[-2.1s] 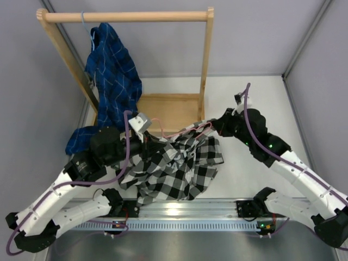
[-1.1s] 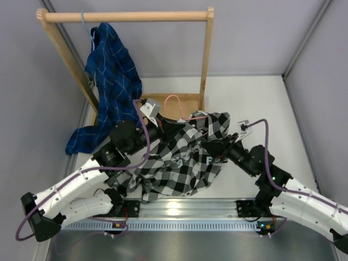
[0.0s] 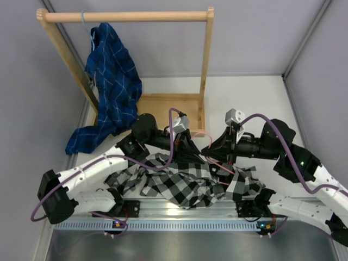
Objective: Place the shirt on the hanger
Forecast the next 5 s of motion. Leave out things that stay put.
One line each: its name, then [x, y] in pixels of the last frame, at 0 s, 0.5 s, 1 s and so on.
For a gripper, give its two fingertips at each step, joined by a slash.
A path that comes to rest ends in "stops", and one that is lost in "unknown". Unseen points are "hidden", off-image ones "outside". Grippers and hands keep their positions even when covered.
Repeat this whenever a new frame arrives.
black and white checked shirt: [186, 179] [188, 175] [197, 161] [199, 162] [207, 161] [215, 158] [221, 153] [227, 166] [223, 170] [219, 172] [217, 173]
pink wire hanger: [206, 162] [210, 154] [220, 137] [222, 139] [238, 138] [245, 132] [242, 122] [238, 137] [230, 141] [222, 142] [219, 149]
robot's left gripper: [206, 161]/[205, 162] [181, 119]/[192, 138] [138, 137]/[156, 140] [147, 133]/[158, 134] [139, 131]/[139, 131] [146, 125]/[161, 128] [182, 95]/[191, 119] [204, 128]/[202, 147] [206, 137]/[204, 147] [206, 143]/[205, 145] [202, 148]/[201, 150]
robot's right gripper: [201, 152]/[201, 151] [207, 141]/[207, 141] [219, 121]/[219, 120] [220, 123]/[221, 122] [244, 122]/[244, 122] [244, 114]/[244, 114] [240, 107]/[240, 106] [232, 119]/[233, 119] [225, 125]/[225, 124] [214, 125]/[215, 125] [224, 137]/[232, 123]

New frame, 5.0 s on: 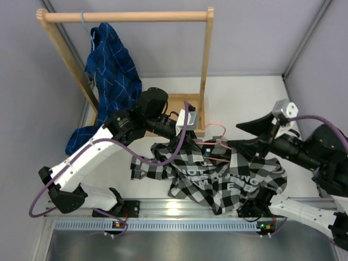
black and white checked shirt: [216, 173] [213, 176] [213, 176] [217, 171] [220, 126] [208, 96] [191, 121] [185, 106] [181, 99] [174, 104] [177, 103]
pink wire hanger: [219, 149] [216, 154] [216, 153] [221, 143] [232, 88] [220, 56] [181, 83] [179, 52] [178, 37] [169, 44] [169, 46]
robot's left gripper: [201, 148]/[201, 150] [198, 152]/[197, 154] [200, 149]/[199, 152] [180, 99]/[195, 120] [120, 120]/[140, 132] [134, 141]/[152, 152] [131, 142]/[149, 153] [109, 137]/[130, 139] [110, 136]/[131, 138] [120, 135]/[140, 140] [116, 134]/[136, 137]
robot's right gripper: [227, 140]/[235, 125] [236, 164]/[240, 150] [239, 165]/[239, 164] [246, 157]/[246, 156] [251, 108]/[252, 108] [232, 72]/[232, 71] [196, 114]/[196, 114] [181, 76]/[182, 75] [173, 69]/[174, 69] [155, 75]/[165, 76] [205, 101]/[230, 98]

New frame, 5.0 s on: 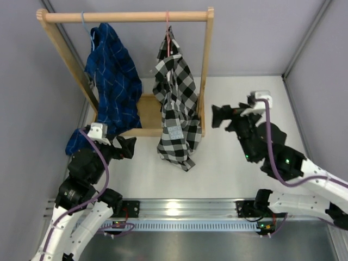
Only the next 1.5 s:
robot's left gripper: [115, 134]/[135, 137] [99, 138]/[121, 135] stops
robot's right gripper: [213, 104]/[238, 102] [249, 130]/[274, 130] [251, 132]/[277, 133] [251, 132]/[277, 133]

